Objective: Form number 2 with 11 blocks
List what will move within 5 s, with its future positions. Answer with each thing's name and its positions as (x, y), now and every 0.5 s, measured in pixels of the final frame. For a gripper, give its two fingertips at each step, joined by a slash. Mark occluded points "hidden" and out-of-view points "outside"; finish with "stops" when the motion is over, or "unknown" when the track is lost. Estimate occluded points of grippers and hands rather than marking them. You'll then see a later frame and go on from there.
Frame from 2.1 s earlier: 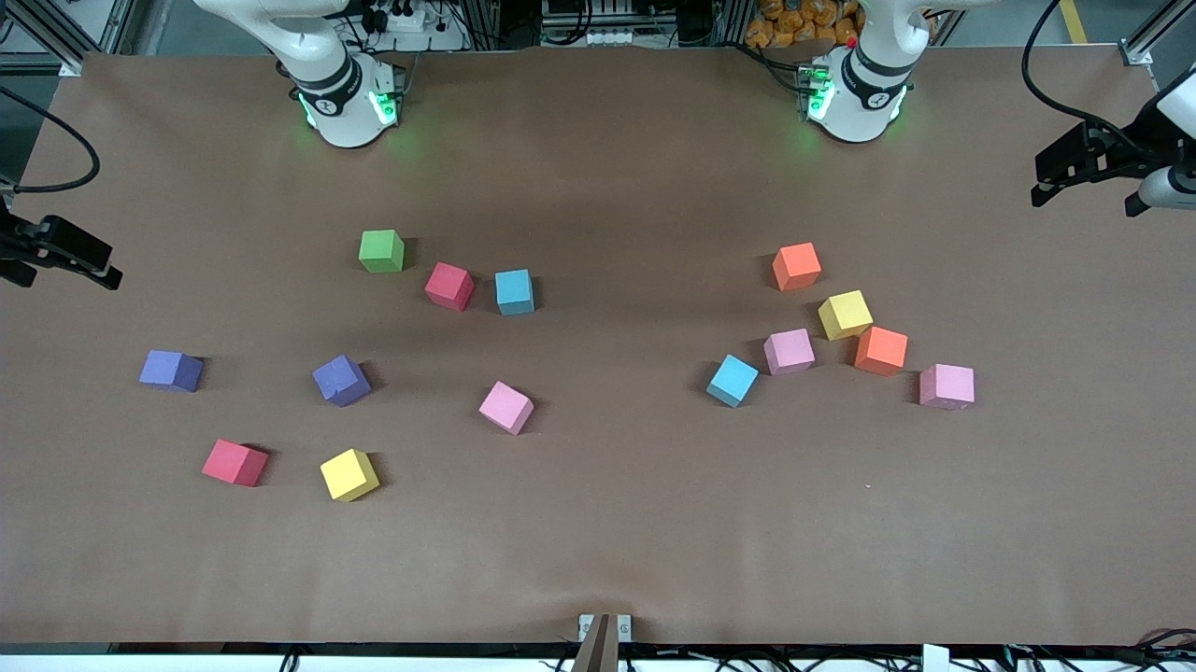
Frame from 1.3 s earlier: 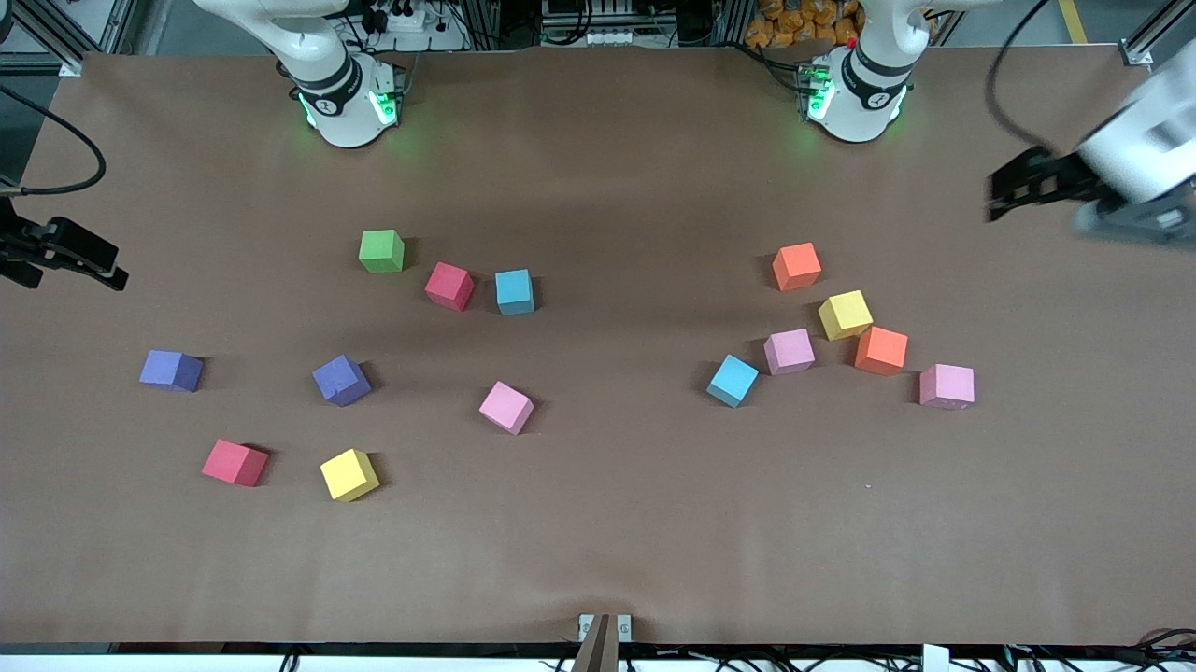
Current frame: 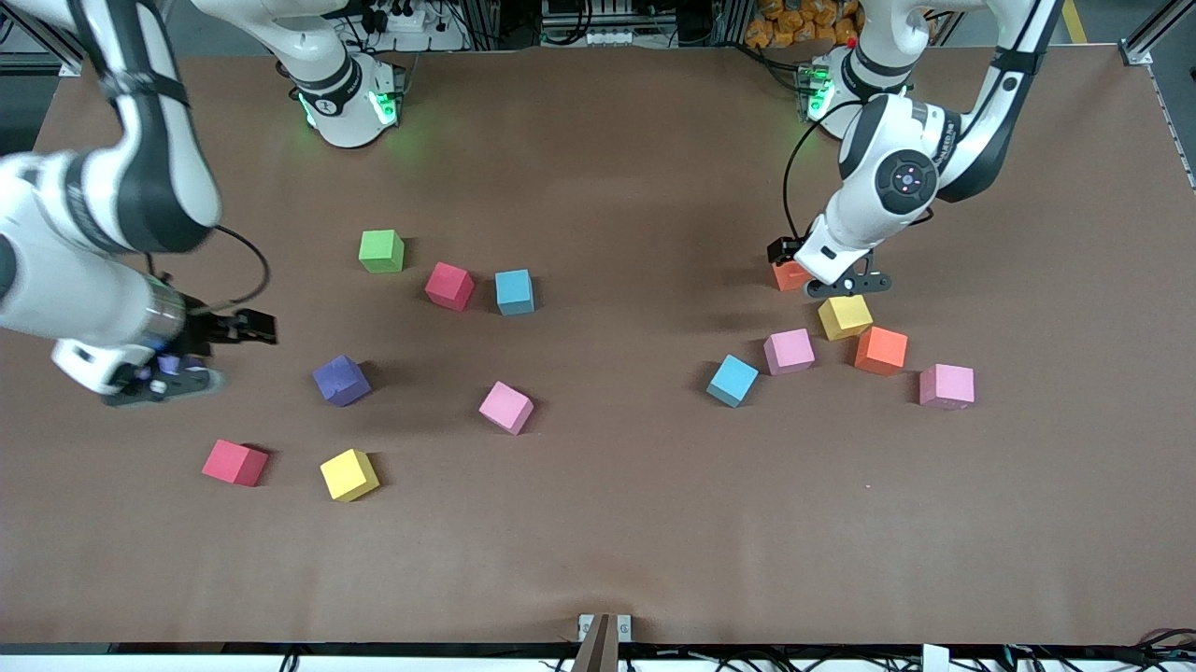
orange block: (796, 267) (796, 267) (796, 267) (796, 267) (796, 267) (796, 267) (796, 268) (778, 268) (722, 256) (663, 225) (624, 200)
robot's left gripper: (779, 263)/(828, 257) (772, 264)/(819, 257) (767, 268)/(812, 260) (772, 262)/(818, 253) (773, 260)/(820, 251) (778, 266)/(823, 258) (784, 273)/(816, 266) (768, 275)/(797, 270) (707, 253)/(735, 250) (643, 226)/(670, 223) (605, 199)/(630, 198)
robot's right gripper: (216, 351)/(276, 340) (294, 381)/(347, 365) (303, 380)/(354, 364) (293, 381)/(343, 363) (302, 384)/(350, 365) (307, 384)/(354, 365) (309, 386)/(356, 366) (315, 390)/(360, 370) (317, 391)/(359, 372) (323, 388)/(353, 376) (318, 392)/(348, 380)

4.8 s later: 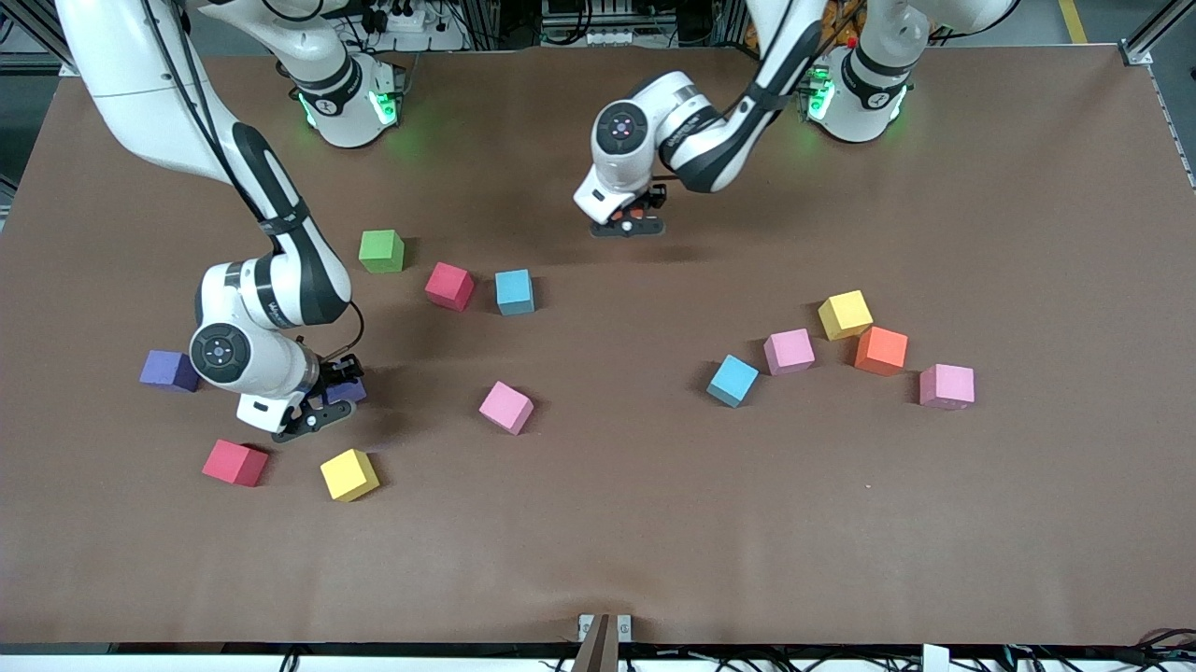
orange block: (628, 205) (618, 192) (613, 184) (613, 183) hidden (613, 183) stops
purple block: (340, 385) (323, 389) (307, 393) (306, 388) (339, 363) (401, 322) (450, 283) (490, 248) (526, 216) (547, 201) (566, 188)
robot's left gripper: (613, 211)/(640, 210) (599, 186)/(624, 186) (598, 186)/(624, 185) (595, 187)/(628, 185) (589, 188)/(635, 184) (640, 228)/(690, 221) (708, 287)/(759, 276) (758, 312)/(810, 305) (768, 324)/(820, 322) (774, 336)/(826, 333) (763, 335)/(814, 332)
robot's right gripper: (322, 391)/(351, 378) (306, 393)/(337, 382) (284, 397)/(318, 387) (282, 391)/(317, 381) (318, 365)/(354, 352) (385, 324)/(416, 305) (436, 284)/(458, 259) (490, 246)/(504, 219) (518, 228)/(526, 201) (545, 211)/(550, 186) (564, 199)/(567, 174)

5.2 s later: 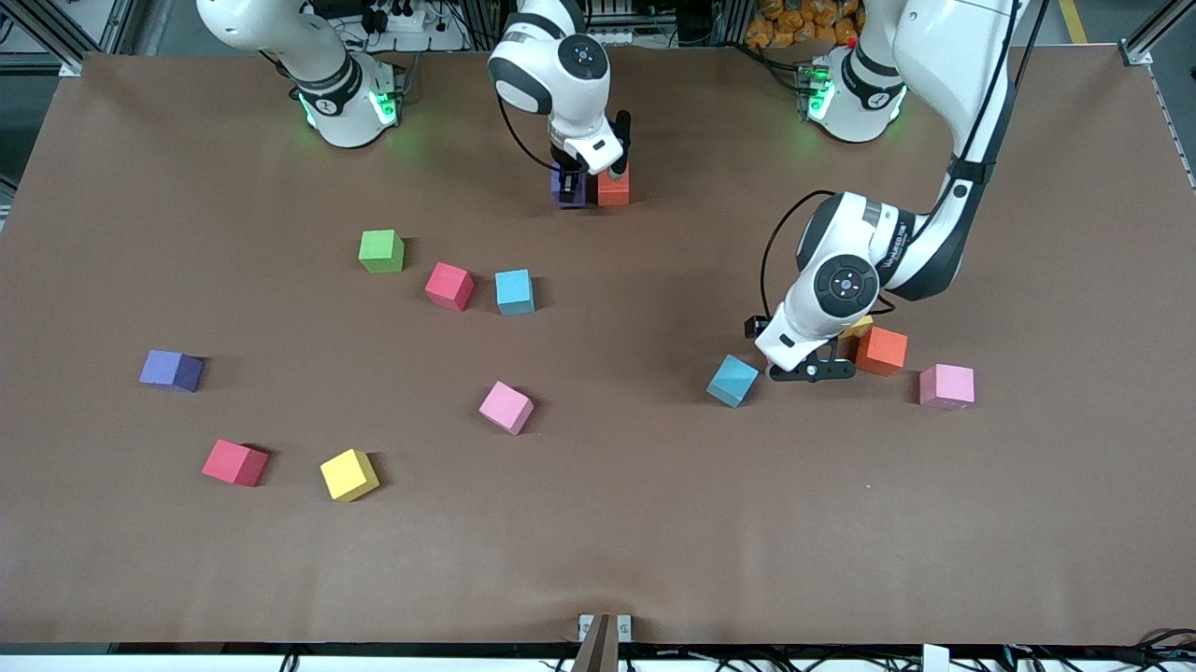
pink block: (789, 351) (789, 351) (789, 351) (789, 351) (789, 351) (789, 351) (789, 351) (788, 352) (787, 356) (776, 320) (762, 273)
robot's left gripper: (760, 335)/(811, 332) (761, 337)/(812, 333) (758, 336)/(809, 332) (771, 342)/(821, 337) (769, 344)/(820, 338) (766, 346)/(815, 339) (767, 347)/(816, 340) (771, 349)/(808, 344) (775, 351)/(804, 355) (763, 303)/(789, 317) (747, 255)/(770, 274)
robot's right gripper: (566, 198)/(569, 173) (567, 200)/(570, 175) (570, 194)/(575, 169) (573, 194)/(578, 170) (577, 195)/(581, 171) (578, 196)/(582, 171) (578, 196)/(582, 171) (579, 201)/(584, 167) (581, 201)/(587, 162) (577, 190)/(583, 149) (560, 185)/(570, 142)

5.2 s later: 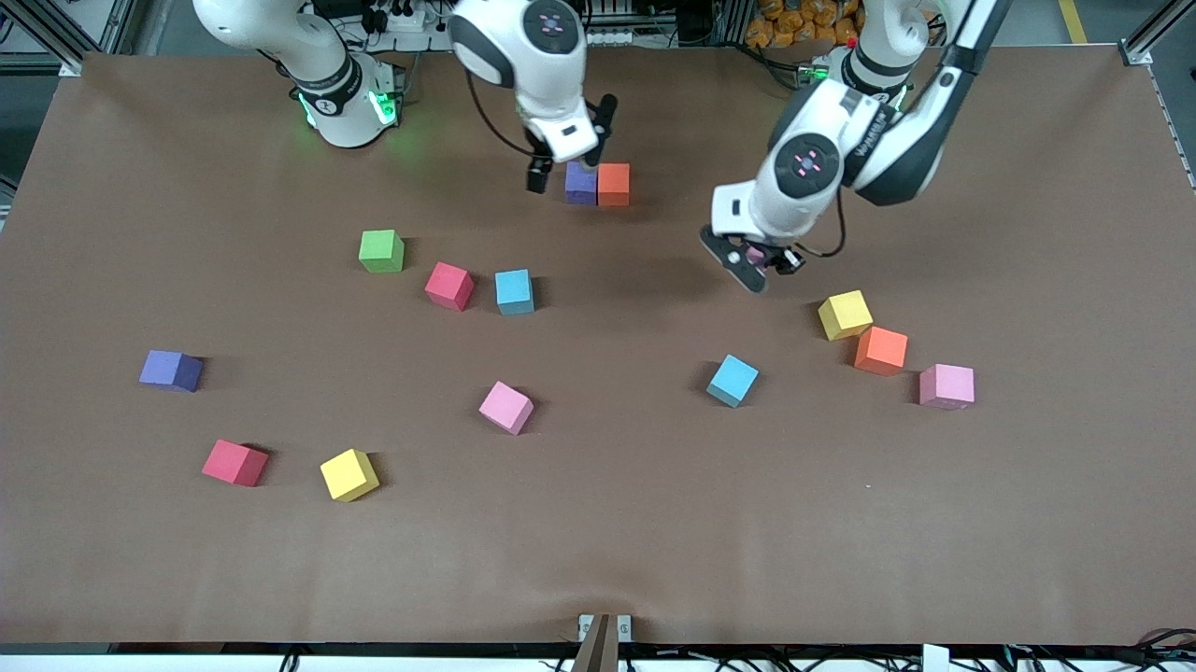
pink block: (757, 254) (713, 238) (684, 210) (677, 199) (663, 190) (651, 186) stops
robot's left gripper: (745, 242)/(766, 263) (706, 220)/(721, 242) (687, 193)/(693, 217) (681, 183)/(682, 207) (668, 175)/(667, 198) (656, 171)/(654, 192) (652, 168)/(649, 190) (654, 167)/(650, 200) stops
robot's right gripper: (539, 187)/(553, 144) (440, 216)/(474, 173) (326, 280)/(376, 247) (336, 314)/(385, 282) (350, 331)/(388, 289) (380, 310)/(409, 265) (405, 303)/(429, 258) (422, 302)/(443, 257) (427, 305)/(444, 258) (430, 306)/(443, 259) (438, 303)/(450, 255)

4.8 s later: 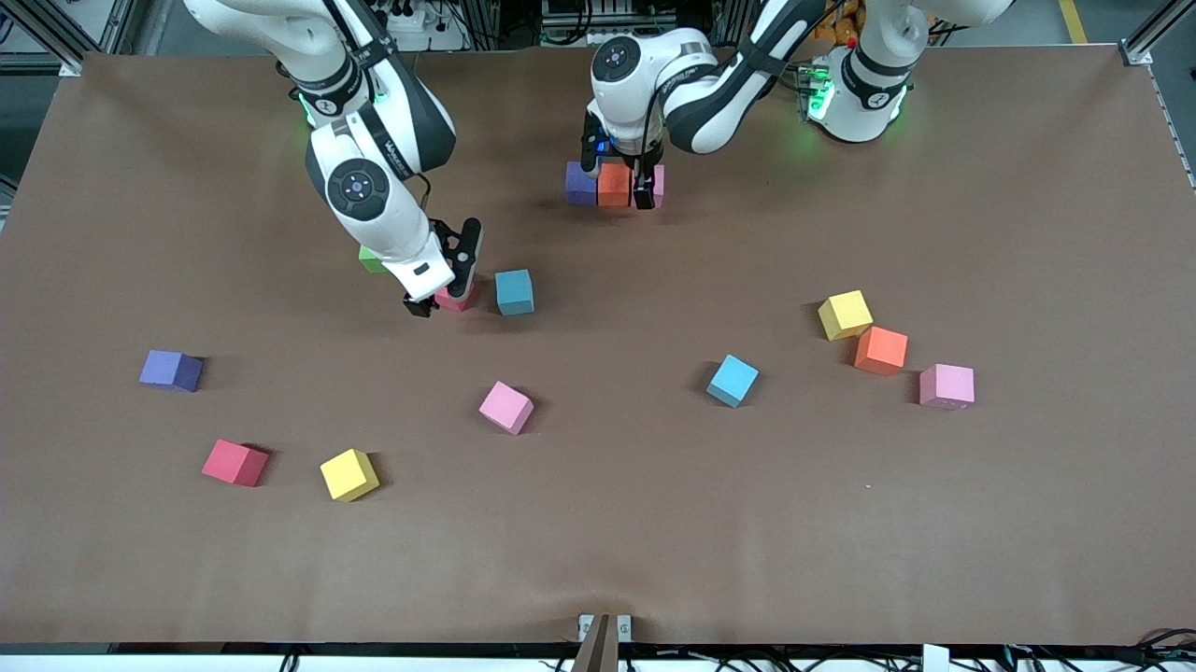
light blue block: (514, 291) (514, 291) (514, 291) (514, 291) (514, 291) (514, 291) (514, 291) (515, 292) (518, 293) (531, 288) (556, 272)
light blue block: (733, 381) (733, 381) (733, 381) (733, 381) (733, 381) (733, 381) (733, 381) (733, 381) (733, 381) (740, 383) (772, 373)
robot's left gripper: (651, 164)/(650, 204) (665, 168)/(669, 211) (707, 233)/(731, 276) (754, 299)/(797, 338) (720, 342)/(768, 371) (710, 352)/(755, 379) (711, 363)/(755, 390) (711, 364)/(755, 390) (714, 369)/(749, 389) (726, 381)/(754, 397) (764, 365)/(795, 380)
robot's right gripper: (434, 305)/(446, 257) (453, 301)/(462, 253) (480, 301)/(486, 255) (510, 306)/(512, 261) (511, 308)/(510, 262) (510, 308)/(509, 262) (510, 310)/(507, 265) (512, 316)/(508, 272) (512, 310)/(508, 282) (523, 307)/(519, 278) (549, 283)/(551, 255)

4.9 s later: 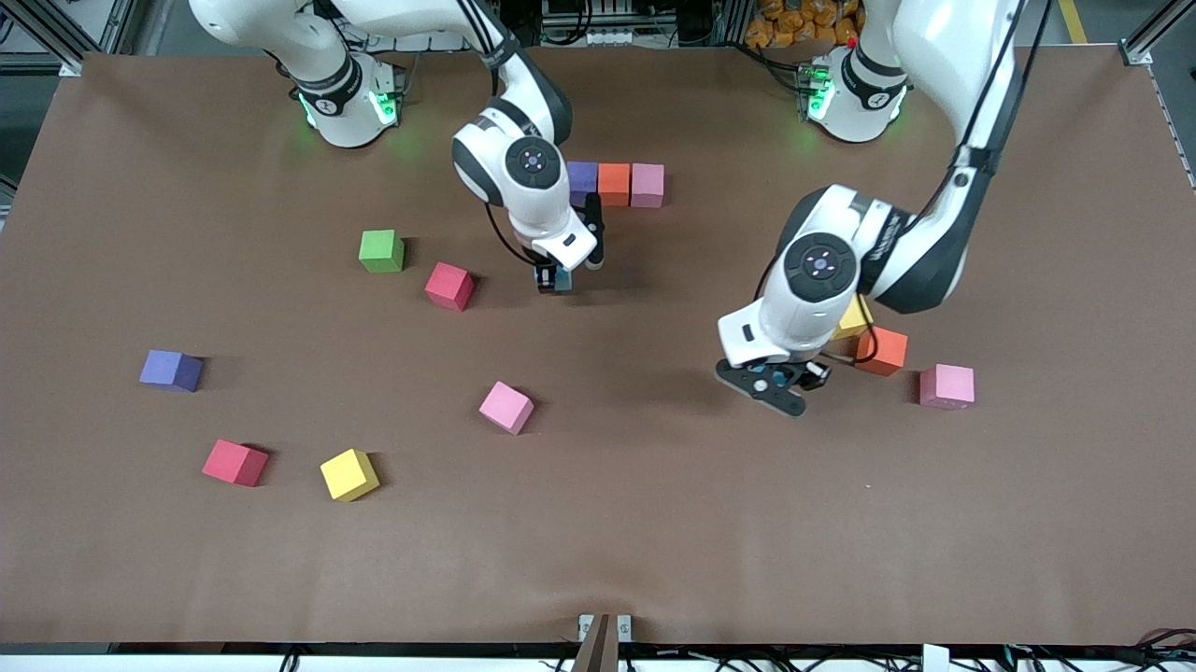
light blue block: (555, 273) (561, 270) (588, 255) (614, 244) (632, 236) (646, 224) (647, 220) stops
light blue block: (766, 373) (796, 373) (802, 372) stops
robot's left gripper: (757, 367)/(786, 382) (781, 363)/(813, 377) (788, 362)/(821, 376) (792, 355)/(825, 368) stops
robot's right gripper: (548, 285)/(547, 257) (547, 280)/(562, 254) (567, 254)/(594, 238) (600, 244)/(630, 239) (615, 238)/(644, 235) (631, 221)/(660, 216) (631, 219)/(659, 214) (634, 214)/(662, 208) stops

